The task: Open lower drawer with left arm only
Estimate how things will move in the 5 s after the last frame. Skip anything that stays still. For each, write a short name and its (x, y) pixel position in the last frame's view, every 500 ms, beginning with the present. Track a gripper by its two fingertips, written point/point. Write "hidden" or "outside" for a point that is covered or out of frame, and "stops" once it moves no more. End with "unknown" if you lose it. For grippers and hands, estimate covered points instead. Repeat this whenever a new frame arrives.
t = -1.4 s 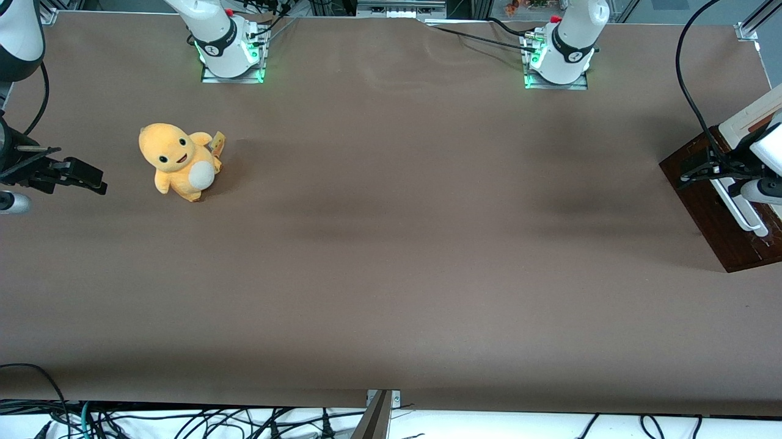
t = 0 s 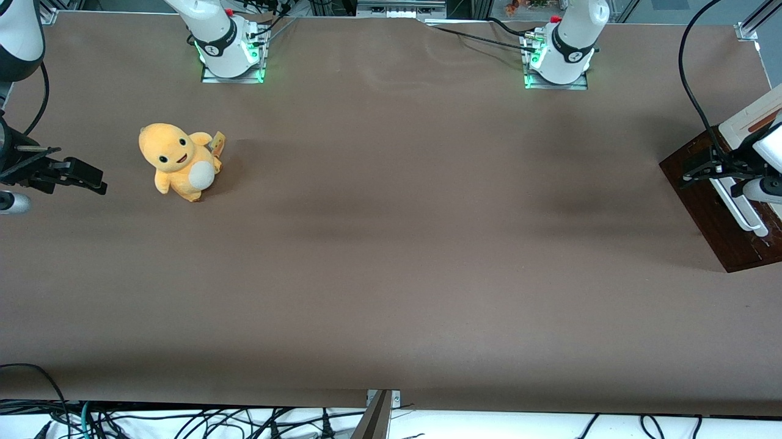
wooden lower drawer with white handle: (758, 201) (758, 201) (758, 201) (758, 201) (758, 201) (758, 201) (758, 201) (757, 201) (748, 202) (735, 203) (729, 205)
gripper: (680, 184)/(729, 192) (679, 184)/(728, 192) (672, 188)/(720, 194) (640, 204)/(683, 201) (665, 205)/(711, 200) (698, 204)/(742, 204) (713, 205)/(753, 205) (733, 205)/(746, 205) (723, 209)/(735, 209) (706, 214)/(717, 214) (684, 217)/(705, 218)

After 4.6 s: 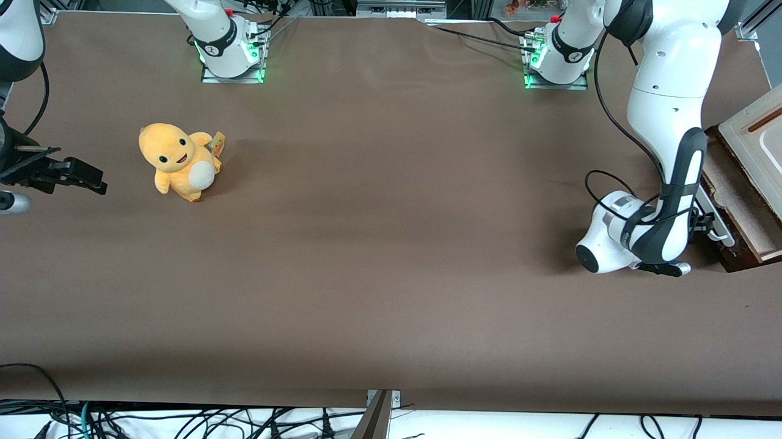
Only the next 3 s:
gripper: (703, 214)/(714, 215) (675, 219)/(702, 220) (622, 233)/(662, 225) (624, 238)/(661, 222) (649, 216)/(693, 213) (667, 185)/(714, 188) (658, 154)/(707, 158)

